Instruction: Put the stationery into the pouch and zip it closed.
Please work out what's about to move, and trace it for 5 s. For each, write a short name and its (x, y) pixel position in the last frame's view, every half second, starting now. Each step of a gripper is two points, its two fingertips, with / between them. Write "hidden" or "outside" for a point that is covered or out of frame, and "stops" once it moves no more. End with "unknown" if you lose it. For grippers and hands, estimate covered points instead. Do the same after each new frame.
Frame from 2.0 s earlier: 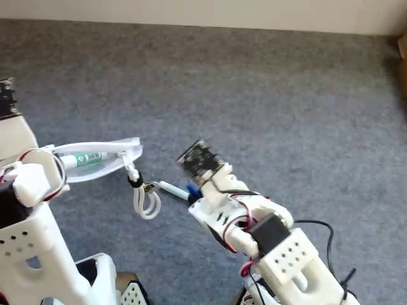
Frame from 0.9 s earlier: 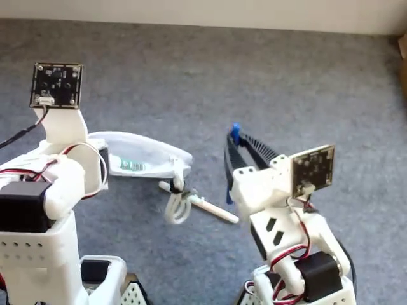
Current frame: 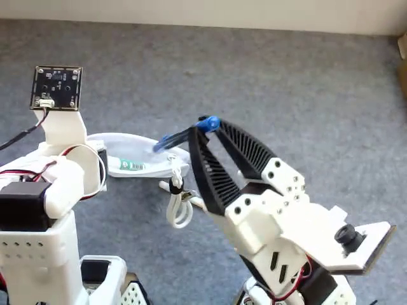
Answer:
translucent mesh zipper pouch: (134, 157) (134, 157) (132, 157) (130, 157) (124, 156) (115, 155) (107, 154) (92, 152) (72, 153) (64, 154) (63, 154)
blue pen: (186, 135) (145, 147) (143, 151) (142, 154) (128, 158) (107, 161) (85, 164) (61, 167) (39, 171) (32, 173) hidden
green and white glue stick: (129, 165) (129, 165) (128, 164) (126, 164) (120, 161) (111, 156) (102, 151) (83, 147) (61, 148) (53, 150) (53, 150)
left gripper: (90, 159)/(97, 159) (90, 159)/(97, 159) (89, 159)/(95, 159) (88, 159)/(94, 159) (81, 159)/(87, 159) (70, 160)/(76, 159) (59, 161)/(65, 159) (42, 163)/(48, 161) (22, 168)/(27, 165) (14, 170)/(19, 167) (14, 171)/(19, 168)
right gripper: (193, 127)/(202, 118) (142, 133)/(159, 123) (139, 140)/(154, 129) (136, 148)/(149, 134) (145, 157)/(160, 141) (163, 167)/(180, 150) (180, 177)/(201, 158) (187, 186)/(211, 168) (183, 198)/(207, 181) (178, 205)/(200, 187) (176, 204)/(194, 186)

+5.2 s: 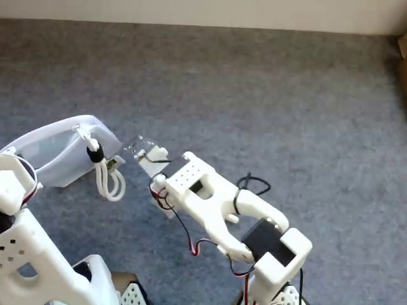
translucent mesh zipper pouch: (63, 154) (63, 154) (63, 154) (63, 154) (70, 153) (85, 153) (110, 158) (130, 162) (128, 162) stops
blue pen: hidden hidden hidden hidden hidden (70, 164) (97, 167) (118, 170) stops
pastel blue and peach pen: (198, 202) (198, 203) hidden (200, 219) (209, 218) (221, 216) (222, 208) (222, 196) (214, 169) (202, 146) (179, 140)
green and white glue stick: (53, 150) (53, 150) (53, 150) (53, 150) (62, 152) (80, 156) (103, 162) (121, 167) stops
left gripper: (13, 172)/(18, 168) (13, 172)/(18, 168) (13, 172)/(18, 168) (13, 172)/(18, 168) (25, 167)/(31, 164) (46, 161)/(52, 159) (70, 161)/(76, 160) (89, 162)/(95, 162) stops
right gripper: (176, 202)/(192, 186) (178, 199)/(188, 189) (180, 198)/(186, 190) (180, 201)/(187, 194) (191, 202)/(199, 196) (206, 198)/(215, 193) (212, 188)/(221, 185) (215, 176)/(225, 174) (206, 153)/(219, 151) (194, 134)/(210, 131) (172, 133)/(189, 125)

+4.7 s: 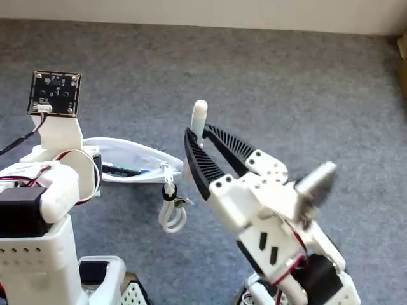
pastel blue and peach pen: (195, 140) (169, 140) (144, 141) (142, 159) (144, 165) (144, 165) (134, 168) (111, 174) stops
right gripper: (187, 128)/(205, 125) (162, 135)/(177, 125) (134, 133)/(151, 125) (133, 158)/(150, 138) (135, 161)/(156, 134) (148, 165)/(152, 161) (135, 164)/(139, 159) (109, 178)/(112, 173) (134, 187)/(136, 184) (150, 199)/(156, 188) (160, 198)/(174, 176)

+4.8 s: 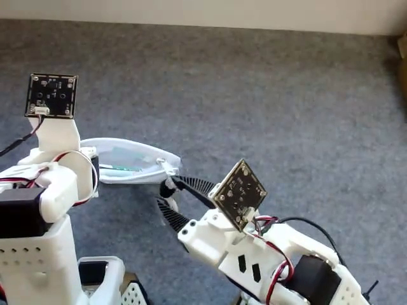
translucent mesh zipper pouch: (125, 162) (125, 162) (125, 163) (125, 163) (125, 163) (127, 167) (129, 173) (141, 173) (169, 173) (201, 179) (220, 184)
blue pen: (114, 169) (114, 169) (114, 169) (114, 169) (114, 169) (116, 171) (119, 174) (134, 171) hidden hidden (226, 173)
pastel blue and peach pen: (110, 173) (110, 173) (110, 173) (110, 173) (110, 173) (114, 176) (119, 180) (132, 176) (165, 178) (198, 179) (216, 176)
green and white glue stick: (123, 168) (123, 169) (123, 169) (123, 169) (123, 169) (124, 170) (125, 171) (137, 166) hidden hidden hidden
left gripper: (83, 164)/(90, 164) (83, 164)/(90, 164) (83, 165)/(90, 165) (83, 165)/(90, 165) (83, 165)/(90, 165) (84, 165)/(94, 165) (84, 165)/(99, 165) (93, 154)/(123, 155) (136, 142)/(171, 152) (177, 146)/(211, 169) (189, 157)/(224, 189)
right gripper: (156, 198)/(170, 176) (164, 198)/(178, 177) (176, 193)/(197, 168) (173, 185)/(200, 160) (169, 182)/(196, 158) (171, 189)/(193, 168) (174, 197)/(190, 182) (186, 213)/(198, 199) (203, 232)/(216, 216) (212, 240)/(227, 223) (215, 239)/(230, 224)

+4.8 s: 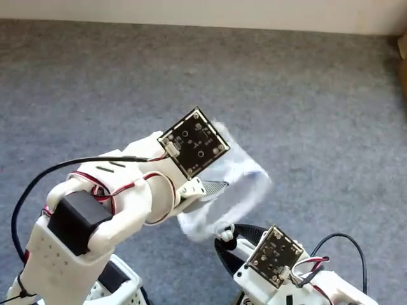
blue pen: (226, 172) (226, 175) (227, 179) (228, 183) (229, 184) (229, 184) (227, 180) (224, 174) (224, 174) (221, 174) (217, 174)
pastel blue and peach pen: (215, 175) (216, 176) (218, 177) (219, 178) (220, 179) (221, 179) (219, 176) (216, 172) (214, 173) (210, 174) (204, 175)
green and white glue stick: hidden hidden hidden (225, 168) (226, 170) (226, 170) (224, 167) (221, 162) (219, 163) (215, 165) (210, 166)
left gripper: (194, 152)/(229, 184) (182, 163)/(216, 198) (169, 174)/(202, 213) (157, 185)/(189, 227) (153, 197)/(183, 239) (164, 203)/(192, 242) (181, 200)/(198, 230) (194, 195)/(196, 212) (199, 195)/(197, 209) (196, 196)/(195, 209) (192, 197)/(192, 209)
right gripper: (215, 240)/(230, 224) (214, 238)/(229, 222) (213, 235)/(229, 220) (212, 233)/(228, 219) (209, 227)/(226, 214) (209, 227)/(226, 213) (209, 227)/(226, 214) (209, 227)/(226, 214) (219, 213)/(235, 201) (228, 201)/(244, 191) (237, 190)/(253, 181)

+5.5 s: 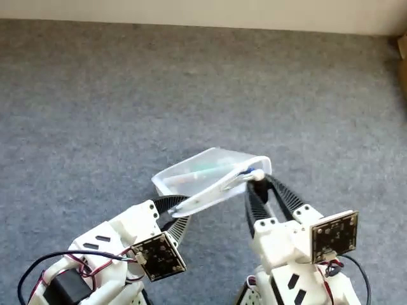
translucent mesh zipper pouch: (213, 179) (213, 178) (209, 177) (182, 160) (136, 135) (127, 139) (141, 156) (151, 173) stops
blue pen: (215, 173) (213, 172) (209, 171) (207, 170) hidden hidden (151, 155) (169, 173) stops
pastel blue and peach pen: (203, 174) (202, 173) (200, 172) (198, 170) hidden (121, 140) (143, 161) (162, 187) stops
green and white glue stick: (209, 166) (209, 165) (206, 164) (205, 163) hidden hidden (129, 149) (145, 166) stops
left gripper: (191, 197)/(191, 208) (190, 195)/(191, 206) (186, 195)/(187, 205) (161, 176)/(165, 186) (126, 149)/(133, 160) (127, 149)/(140, 162) (138, 157)/(164, 173) (138, 165)/(157, 176) (130, 171)/(132, 172) (114, 176)/(118, 177) (122, 179)/(126, 179)
right gripper: (248, 182)/(265, 174) (283, 165)/(300, 161) (312, 162)/(337, 164) (320, 163)/(368, 173) (314, 165)/(362, 174) (302, 168)/(348, 174) (294, 169)/(338, 173) (285, 173)/(329, 173) (282, 180)/(315, 179) (278, 186)/(287, 185) (269, 191)/(275, 191)

